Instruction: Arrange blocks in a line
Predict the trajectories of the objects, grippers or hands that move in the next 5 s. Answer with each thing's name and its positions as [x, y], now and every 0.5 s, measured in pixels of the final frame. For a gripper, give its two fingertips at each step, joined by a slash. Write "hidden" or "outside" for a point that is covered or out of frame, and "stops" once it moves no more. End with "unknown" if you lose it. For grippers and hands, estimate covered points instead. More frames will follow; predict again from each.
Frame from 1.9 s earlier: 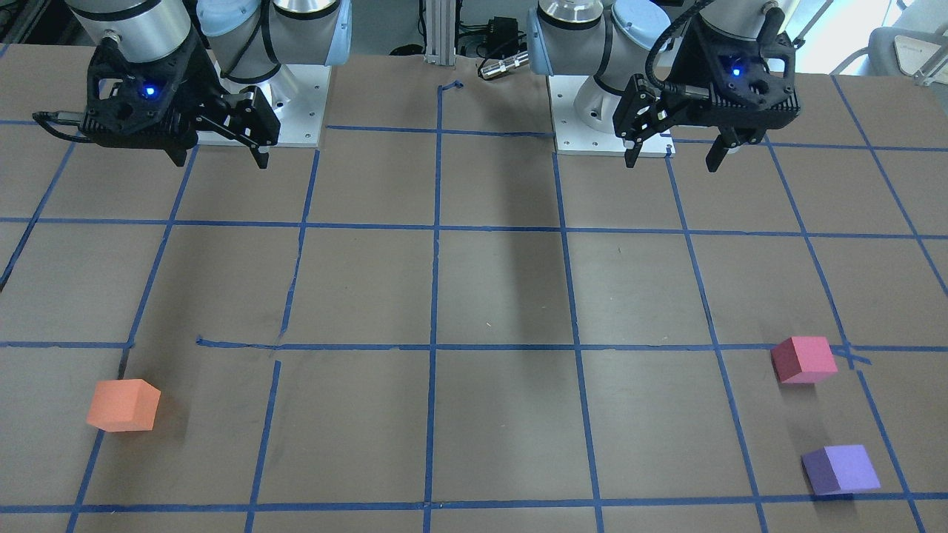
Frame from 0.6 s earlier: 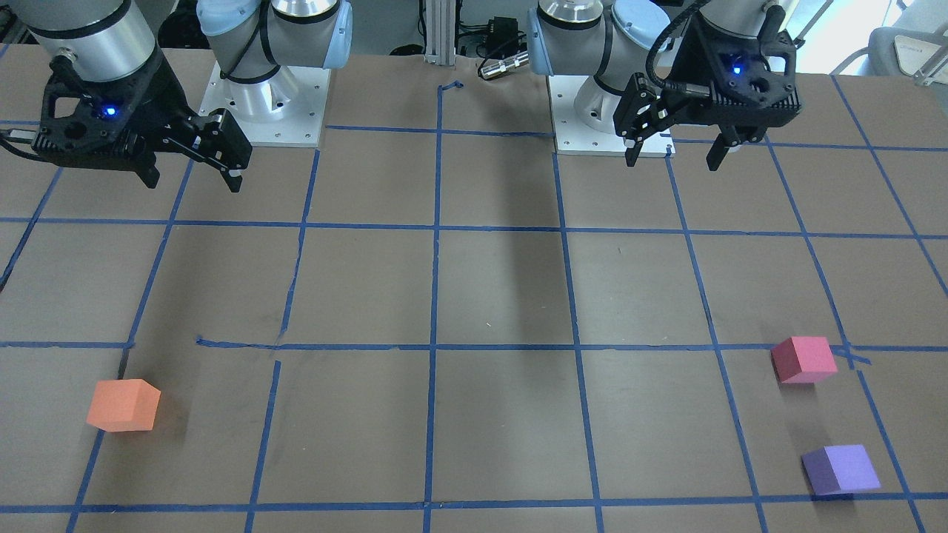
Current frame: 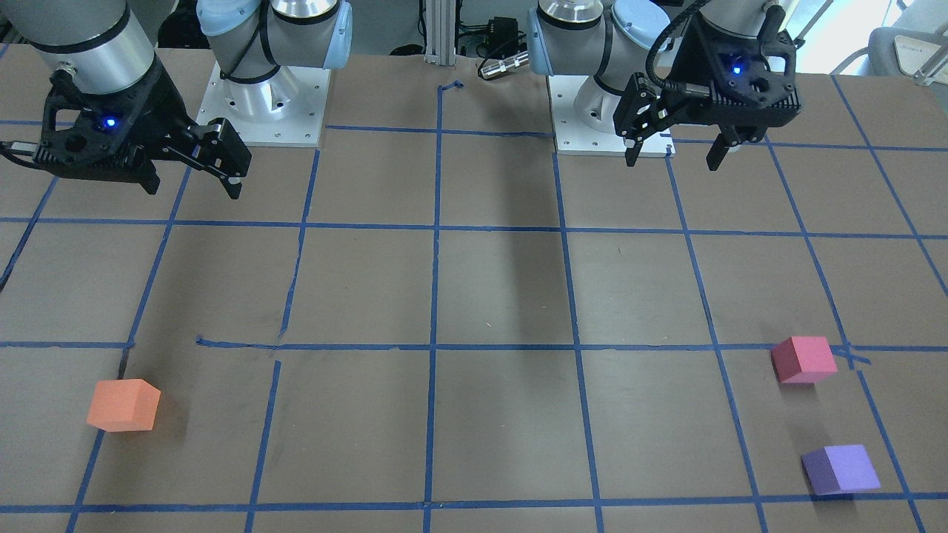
orange block: [124, 406] [124, 406] [124, 406] [124, 406] [124, 406] [124, 406] [124, 406] [124, 405] [123, 402] [122, 399] [228, 394]
robot's right gripper: [235, 193]/[160, 189] [236, 202]/[162, 198] [188, 241]/[112, 241] [133, 314]/[56, 325] [121, 375]/[46, 392] [130, 406]/[60, 415] [144, 412]/[80, 417] [145, 407]/[82, 411] [146, 409]/[97, 412] [145, 403]/[104, 404] [254, 386]/[212, 382]

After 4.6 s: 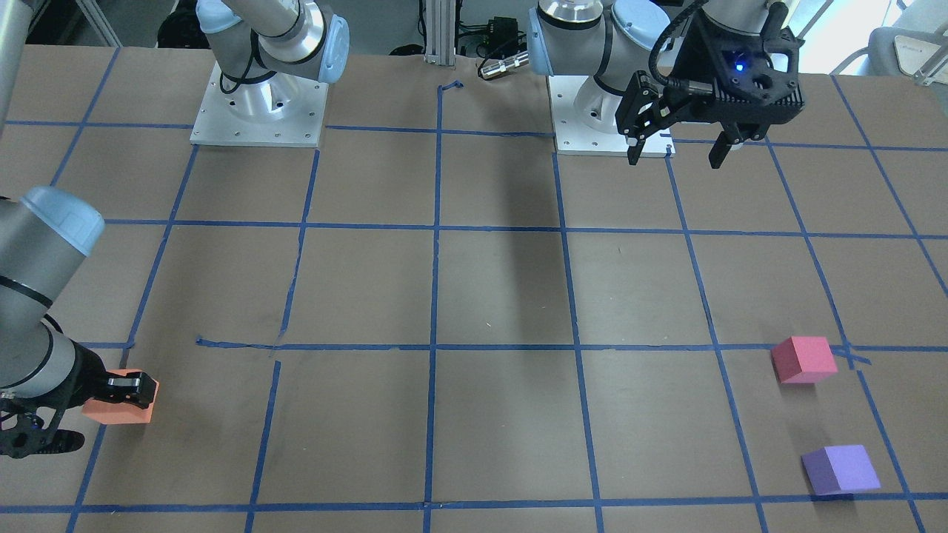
orange block: [121, 398] [242, 393] [363, 388] [416, 390] [448, 393] [454, 390] [460, 387] stops
robot's left gripper: [708, 164]/[634, 161] [707, 165]/[633, 162] [707, 165]/[633, 162] [707, 160]/[633, 156] [707, 160]/[633, 153] [706, 159]/[632, 152] [708, 159]/[633, 152] [713, 164]/[638, 157] [693, 197]/[620, 190] [635, 277]/[566, 275] [567, 334]/[503, 337]
robot's right gripper: [150, 400]/[109, 401] [272, 384]/[230, 380] [387, 377]/[347, 375] [447, 385]/[409, 385] [470, 391]/[434, 392] [482, 388]/[442, 388] [494, 381]/[437, 382] [446, 361]/[381, 361] [346, 302]/[272, 304] [297, 218]/[219, 227] [300, 211]/[226, 219]

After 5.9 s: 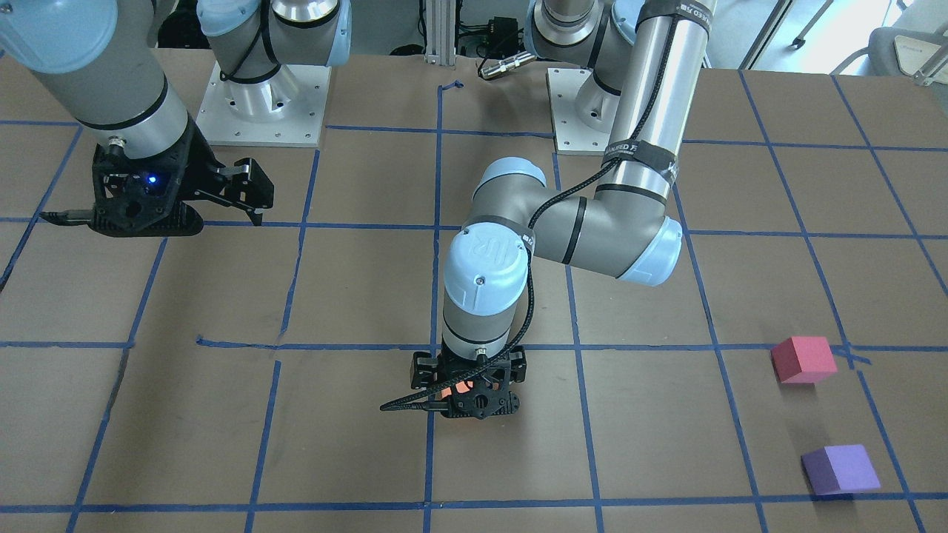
orange block: [462, 386] [462, 386] [462, 386] [462, 386] [462, 386] [487, 392] [517, 398] [601, 397] [710, 391] [801, 385] [823, 392]
robot's left gripper: [494, 387]/[434, 392] [491, 387]/[434, 392] [492, 384]/[437, 387] [489, 383]/[434, 387] [475, 385]/[440, 387] [478, 385]/[444, 387] [512, 389]/[476, 392] [617, 396]/[581, 399] [730, 386]/[695, 392] [817, 374]/[782, 380] [867, 381]/[832, 386]
robot's right gripper: [257, 219]/[182, 221] [252, 205]/[175, 207] [250, 197]/[173, 199] [252, 200]/[174, 202] [251, 201]/[173, 203] [250, 202]/[172, 204] [247, 201]/[168, 202] stops

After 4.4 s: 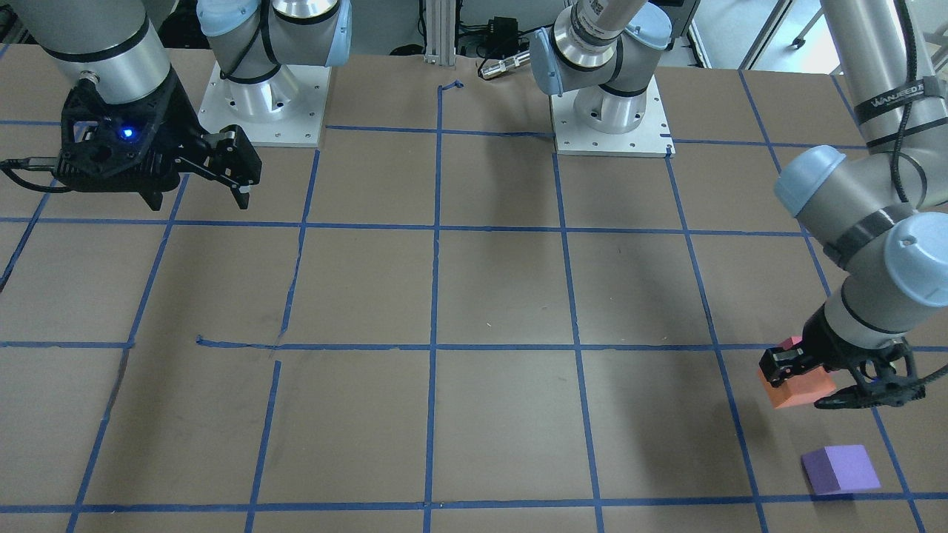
orange block: [797, 383] [820, 391] [842, 398] [852, 406] [850, 415] [847, 417] [844, 413] [834, 409] [826, 406] stops
robot's left gripper: [804, 375]/[769, 382] [866, 377]/[830, 383] [869, 392]/[834, 395] [874, 406]/[836, 404] [864, 417]/[828, 414] [860, 418]/[824, 415] [856, 415]/[821, 412] [846, 408]/[813, 407] [831, 407]/[800, 405] stops

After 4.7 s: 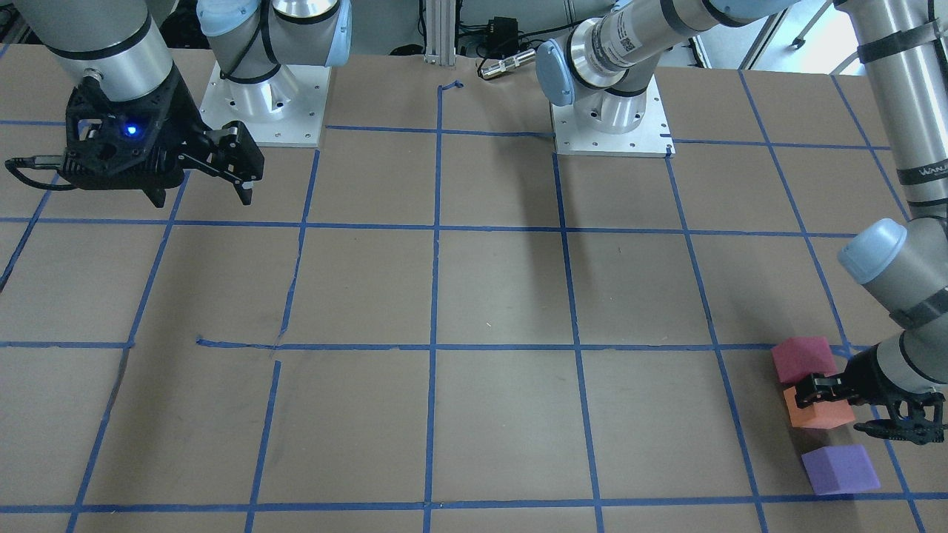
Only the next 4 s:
robot's left gripper: [829, 404]/[798, 403] [830, 403]/[799, 402] [843, 404]/[804, 402] [861, 366]/[818, 363] [883, 248]/[828, 244] [883, 173]/[816, 172] [764, 178]/[695, 181] [692, 179]/[619, 176] [679, 176]/[605, 172]

